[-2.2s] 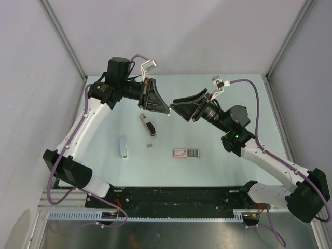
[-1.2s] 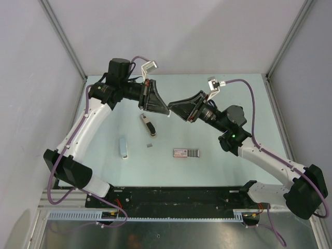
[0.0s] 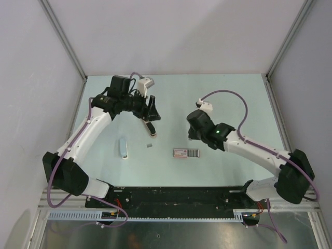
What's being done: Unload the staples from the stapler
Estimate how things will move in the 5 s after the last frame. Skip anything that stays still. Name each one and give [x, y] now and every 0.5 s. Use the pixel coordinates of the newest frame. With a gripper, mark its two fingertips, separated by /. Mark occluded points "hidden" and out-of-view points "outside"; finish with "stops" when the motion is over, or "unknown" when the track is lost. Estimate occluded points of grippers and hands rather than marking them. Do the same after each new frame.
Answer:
robot's left gripper: [152, 113]/[161, 118] [148, 120]/[157, 126] [149, 122]/[157, 128] stops
robot's right gripper: [190, 132]/[192, 132] [190, 143]/[192, 143] [191, 146]/[193, 147] stops

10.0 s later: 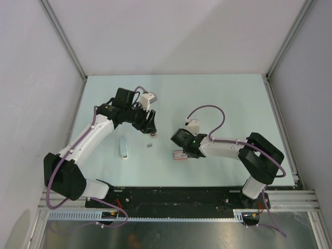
small silver staple strip: [149, 145] [149, 145] [149, 145] [149, 145] [149, 145] hidden hidden hidden hidden [170, 104] [173, 105]
robot's left gripper: [149, 125]/[156, 131] [149, 125]/[156, 131] [149, 125]/[156, 131] [148, 125]/[155, 130] [146, 126]/[153, 132] [148, 140]/[153, 149] [149, 142]/[152, 148] [151, 144]/[152, 146] [154, 140]/[154, 141] [168, 97]/[169, 98] [177, 100]/[177, 100]
robot's right gripper: [190, 148]/[191, 148] [188, 150]/[189, 150] [187, 149]/[189, 149] [191, 145]/[192, 145] [193, 149]/[193, 149] [205, 127]/[208, 128] [206, 129]/[208, 130] [206, 130]/[207, 130] [203, 128]/[205, 129] [184, 116]/[191, 115] [180, 111]/[182, 106]

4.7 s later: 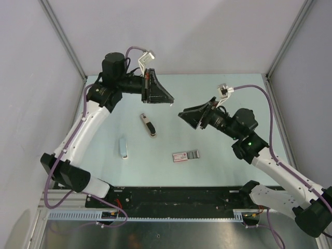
small silver staple strip: [171, 104] [175, 106] [177, 107] [178, 108] [178, 108] [178, 109] hidden hidden hidden hidden hidden
robot's left gripper: [174, 99]/[174, 100] [179, 103]/[179, 103] [179, 101]/[179, 101] [181, 104]/[181, 105] [181, 105]/[181, 105] [180, 106]/[180, 107] [180, 106]/[178, 110] [164, 102]/[174, 111] [154, 117]/[165, 127] [152, 119]/[164, 129] [152, 119]/[164, 130]
robot's right gripper: [179, 113]/[184, 110] [180, 111]/[181, 106] [177, 111]/[179, 106] [175, 109]/[176, 106] [178, 109]/[179, 107] [177, 110]/[178, 108] [178, 111]/[178, 110] [188, 135]/[189, 134] [193, 155]/[195, 154] stops

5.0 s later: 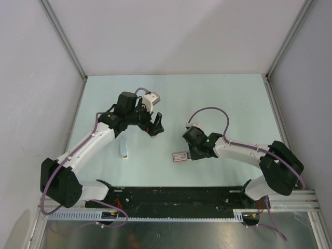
staple box with sliding tray: [186, 156] [186, 156] [186, 156] [186, 156] [185, 156] [185, 156] [185, 156] [185, 156] [185, 155] [182, 155] [179, 154]
small silver staple strip: [190, 155] [190, 155] [190, 155] hidden hidden [189, 155] [189, 155] [189, 155] [189, 155] [186, 155] [183, 154]
robot's left gripper: [152, 120]/[164, 130] [152, 120]/[164, 130] [152, 120]/[164, 130] [152, 121]/[163, 131] [152, 121]/[163, 131] [152, 121]/[163, 132] [152, 122]/[164, 132] [157, 130]/[167, 142] [157, 137]/[166, 150] [157, 140]/[166, 152] [157, 142]/[165, 155]

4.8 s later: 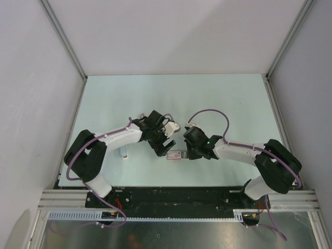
staple box with sliding tray: [180, 155] [176, 154] [176, 154] [176, 154] [176, 154] [176, 154] [175, 154] [174, 154] stops
robot's right gripper: [188, 157]/[189, 156] [184, 156]/[185, 156] [180, 155]/[181, 154] [179, 154]/[180, 154] [183, 150]/[187, 150] [182, 154]/[184, 154] [182, 155]/[183, 155] [181, 155]/[183, 155] [182, 153]/[185, 153] [181, 155]/[185, 155] [179, 154]/[183, 154]

